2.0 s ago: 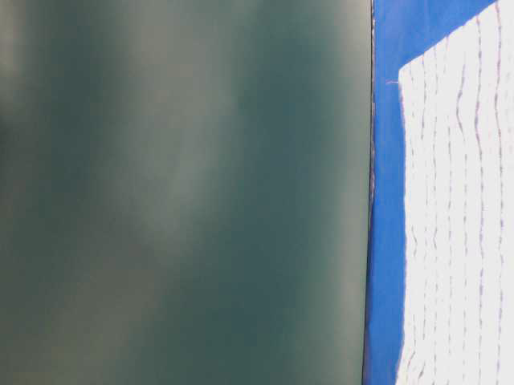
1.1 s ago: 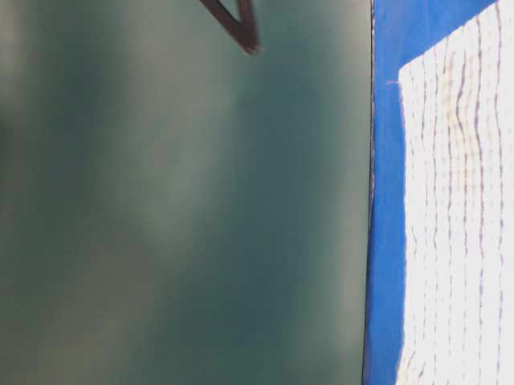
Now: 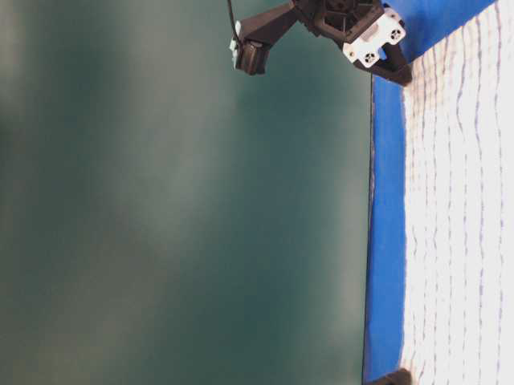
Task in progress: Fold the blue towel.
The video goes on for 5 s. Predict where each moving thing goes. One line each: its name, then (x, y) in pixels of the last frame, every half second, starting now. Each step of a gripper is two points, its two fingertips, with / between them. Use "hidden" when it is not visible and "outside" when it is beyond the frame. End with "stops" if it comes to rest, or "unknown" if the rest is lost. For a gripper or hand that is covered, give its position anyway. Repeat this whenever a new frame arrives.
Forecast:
white towel with blue stripes: (461, 207) (461, 207) (456, 207) (448, 207) (439, 206) (452, 198) (471, 192) (487, 194) stops
right gripper: (410, 79)/(406, 83) (408, 79)/(405, 82) (385, 82)/(381, 85) (372, 77)/(368, 80) (353, 57)/(348, 60) (379, 22)/(374, 26) (419, 14)/(412, 18) (426, 20)/(414, 25) (408, 36)/(391, 39) (451, 48)/(440, 48) (467, 63)/(460, 63)
left gripper: (410, 374)/(404, 370) (410, 375)/(405, 371) (387, 374)/(382, 370) (381, 382)/(377, 379) outside outside outside outside outside outside outside

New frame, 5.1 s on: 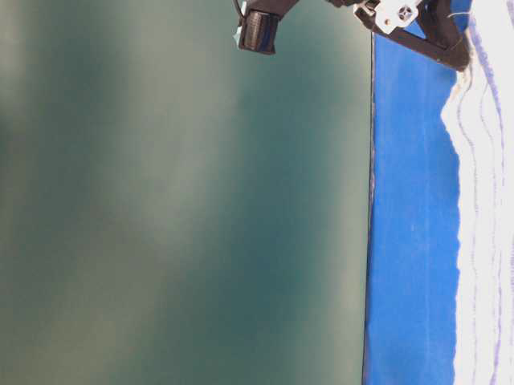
white towel with blue stripes: (488, 196) (487, 196) (444, 196) (390, 196) (376, 213) (391, 226) (405, 144) (420, 62) (433, 60) (446, 115) (457, 155)
right gripper: (467, 66)/(460, 67) (461, 64)/(456, 68) (399, 50)/(394, 54) (322, 32)/(317, 36) (283, 53)/(279, 56) (275, 91)/(271, 95) (290, 81)/(286, 85) (305, 71)/(301, 75) (312, 97)/(308, 100) (313, 148)/(309, 152) (312, 180)/(307, 184)
left gripper: outside outside outside outside outside (305, 335)/(297, 330) (333, 197)/(323, 194) (362, 58)/(350, 57) (406, 44)/(394, 42) (463, 119)/(450, 114) (485, 182)/(467, 174)

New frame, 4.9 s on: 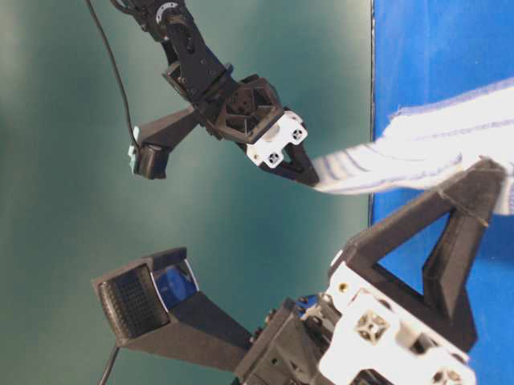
white towel with blue stripes: (455, 151) (464, 174) (464, 179) (464, 179) (464, 179) (464, 179) (464, 179) (463, 179) (459, 179) (447, 180) (432, 180)
right gripper: (318, 182)/(313, 185) (274, 158)/(269, 162) (224, 89)/(219, 93) (232, 44)/(223, 50) (249, 63)/(239, 67) (304, 97)/(296, 101) (379, 118)/(374, 122) (406, 124)/(402, 128) (399, 126)/(395, 130) (376, 133)/(372, 137) (347, 130)/(343, 133)
left gripper: (500, 168)/(487, 160) (390, 262)/(362, 251) (260, 351)/(249, 345) outside (239, 312)/(230, 308) (291, 282)/(283, 277) (374, 233)/(367, 228) (403, 213)/(398, 209) (398, 216)/(393, 213) (377, 220)/(372, 217) (346, 222)/(341, 218)

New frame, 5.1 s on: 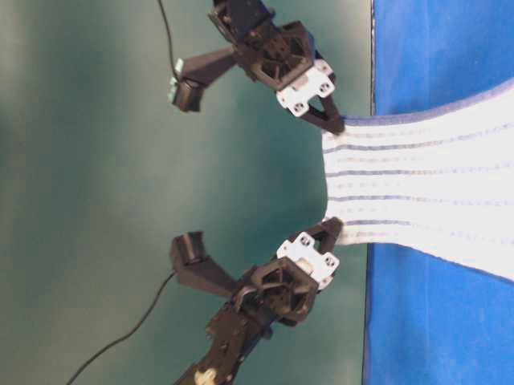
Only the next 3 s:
white towel with blue stripes: (430, 180) (424, 179) (437, 180) (458, 178) (467, 179) (478, 181) (478, 181)
right gripper: (342, 129)/(338, 132) (336, 124)/(330, 128) (374, 112)/(369, 116) (431, 98)/(425, 103) (447, 98)/(441, 103) (472, 100)/(442, 107) (310, 55)/(297, 71)
left gripper: (341, 222)/(336, 218) (345, 237)/(339, 233) (386, 251)/(378, 247) (438, 261)/(429, 257) (454, 261)/(444, 256) (483, 277)/(434, 260) (323, 338)/(301, 310)

